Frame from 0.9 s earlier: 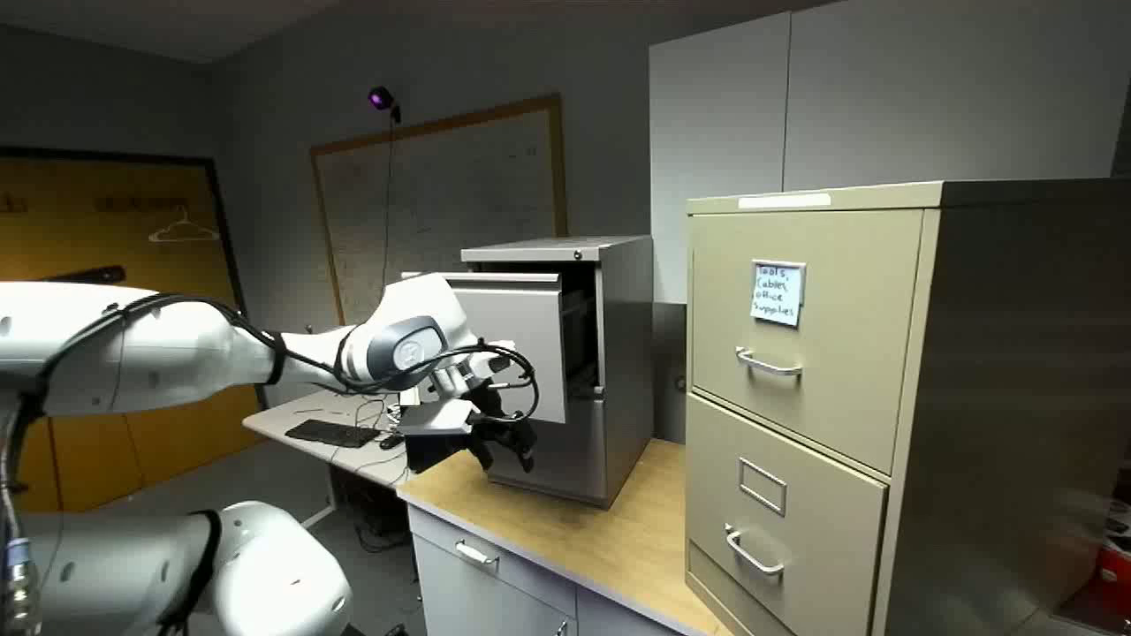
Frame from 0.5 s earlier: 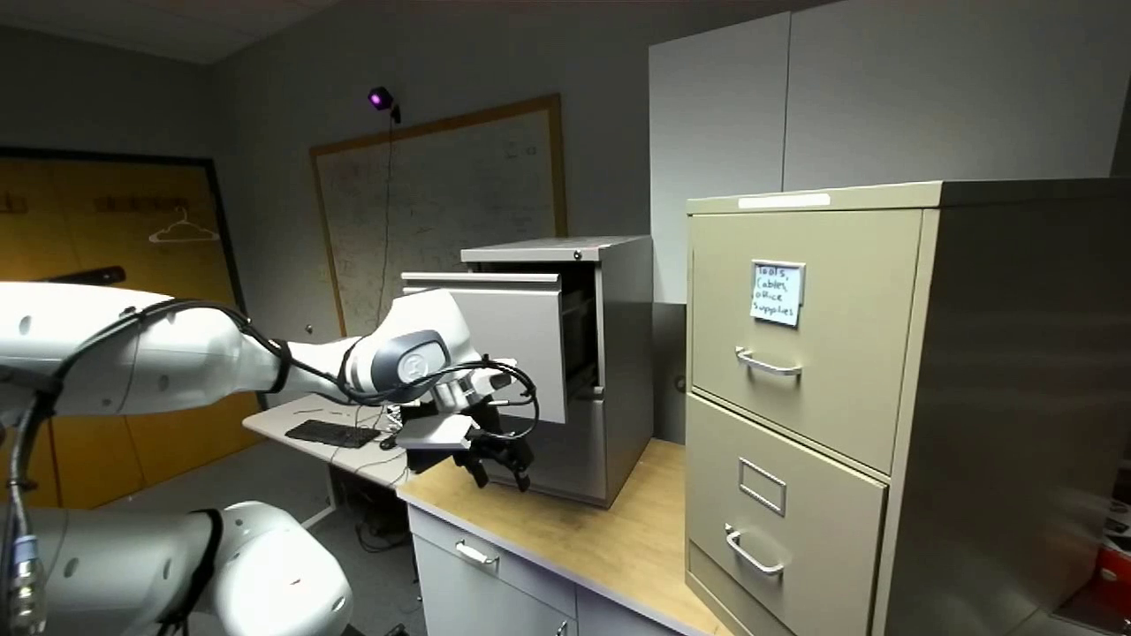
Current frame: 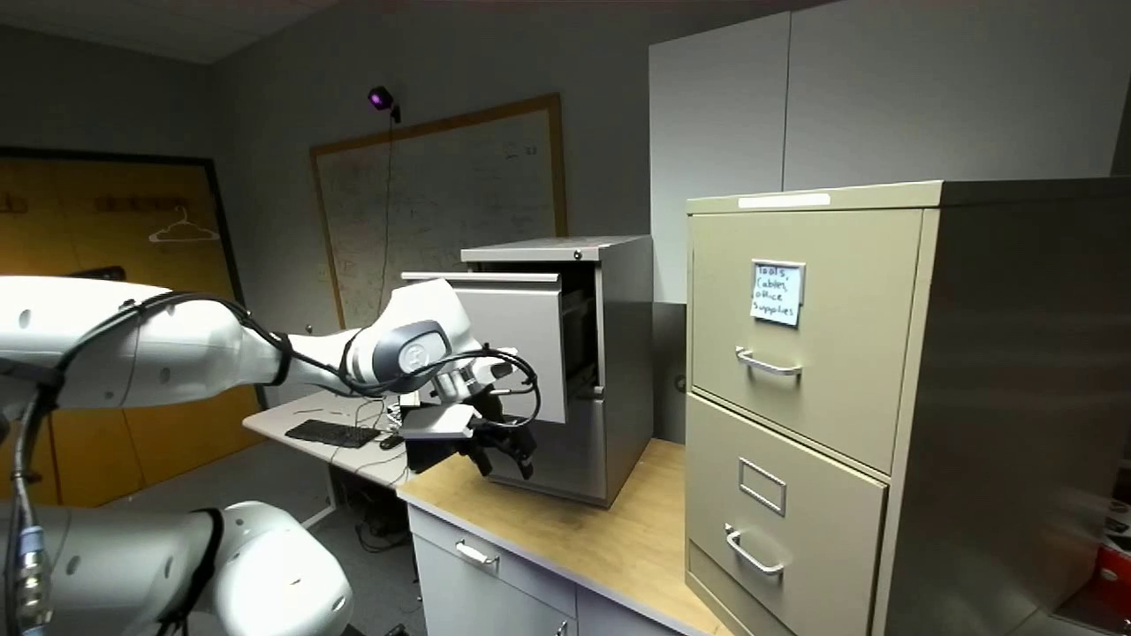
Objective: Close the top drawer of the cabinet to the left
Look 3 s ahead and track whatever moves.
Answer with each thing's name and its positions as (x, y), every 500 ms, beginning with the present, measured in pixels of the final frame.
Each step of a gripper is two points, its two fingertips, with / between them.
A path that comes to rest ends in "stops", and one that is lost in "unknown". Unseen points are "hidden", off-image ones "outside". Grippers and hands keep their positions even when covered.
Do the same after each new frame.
gray metal cabinet drawer: (497, 343) (497, 343) (497, 343) (497, 343) (503, 339) (512, 334) (521, 329)
gripper: (530, 475)/(490, 473) (517, 412)/(483, 415) (492, 334)/(473, 337) (481, 295)/(479, 295) (478, 283)/(477, 283) (487, 281)/(487, 281) (501, 278)/(501, 278)

